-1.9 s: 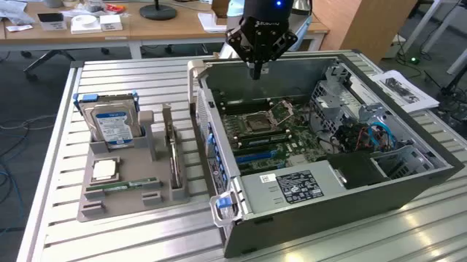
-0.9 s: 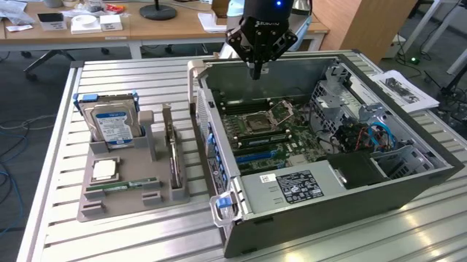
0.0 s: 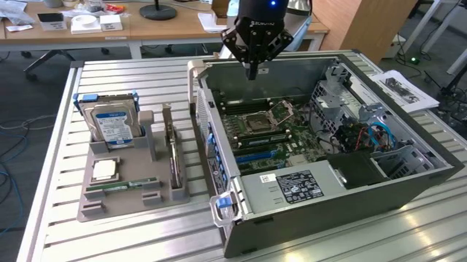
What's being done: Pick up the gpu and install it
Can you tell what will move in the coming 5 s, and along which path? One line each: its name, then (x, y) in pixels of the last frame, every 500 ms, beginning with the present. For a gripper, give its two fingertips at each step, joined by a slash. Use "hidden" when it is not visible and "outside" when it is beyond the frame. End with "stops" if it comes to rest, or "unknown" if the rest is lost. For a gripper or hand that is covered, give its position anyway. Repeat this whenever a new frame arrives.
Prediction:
gripper: (250, 78)/(250, 78) (245, 79)/(245, 79) (239, 79)/(239, 79) (232, 80)/(232, 80) (225, 80)/(225, 80) (217, 81)/(217, 81) (209, 82)/(209, 82) (200, 83)/(199, 83) (190, 84)/(190, 84) (182, 85)/(181, 85) (174, 85)/(173, 85)

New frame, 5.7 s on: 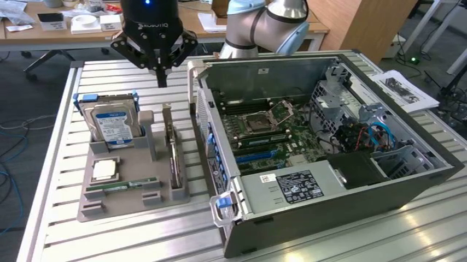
gripper: (164, 86)/(164, 86) (161, 87)/(161, 87) (161, 87)/(161, 87) (161, 88)/(161, 88) (161, 90)/(160, 90) (160, 94)/(159, 94) (159, 97)/(159, 97) (159, 101)/(158, 101) (159, 105)/(158, 105) stops

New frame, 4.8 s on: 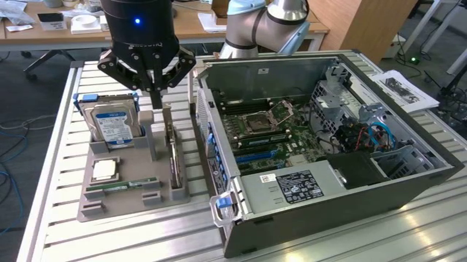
gripper: (158, 107)/(158, 108) (158, 107)/(158, 108) (159, 107)/(158, 108) (164, 107)/(152, 108) (170, 106)/(146, 108) (170, 107)/(146, 109) (171, 111)/(147, 113) (171, 114)/(148, 116) (171, 118)/(149, 120) (172, 122)/(149, 124) (172, 125)/(150, 127)

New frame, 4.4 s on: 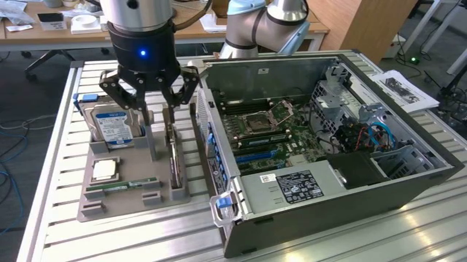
gripper: (172, 121)/(149, 123) (172, 125)/(150, 127) (173, 128)/(151, 130) (173, 131)/(152, 134) (173, 135)/(152, 137) (174, 137)/(153, 140) (176, 138)/(155, 140) (178, 138)/(157, 141) (179, 141)/(158, 143) (179, 144)/(159, 146) (180, 147)/(161, 149)

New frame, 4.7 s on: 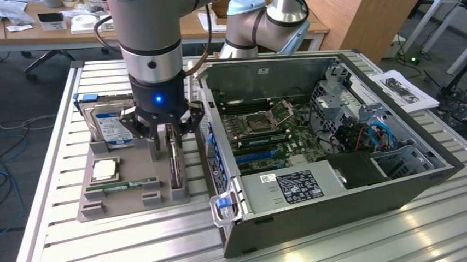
gripper: (180, 145)/(160, 147) (181, 148)/(161, 150) (182, 151)/(163, 153) (182, 153)/(164, 155) (183, 155)/(164, 158) stops

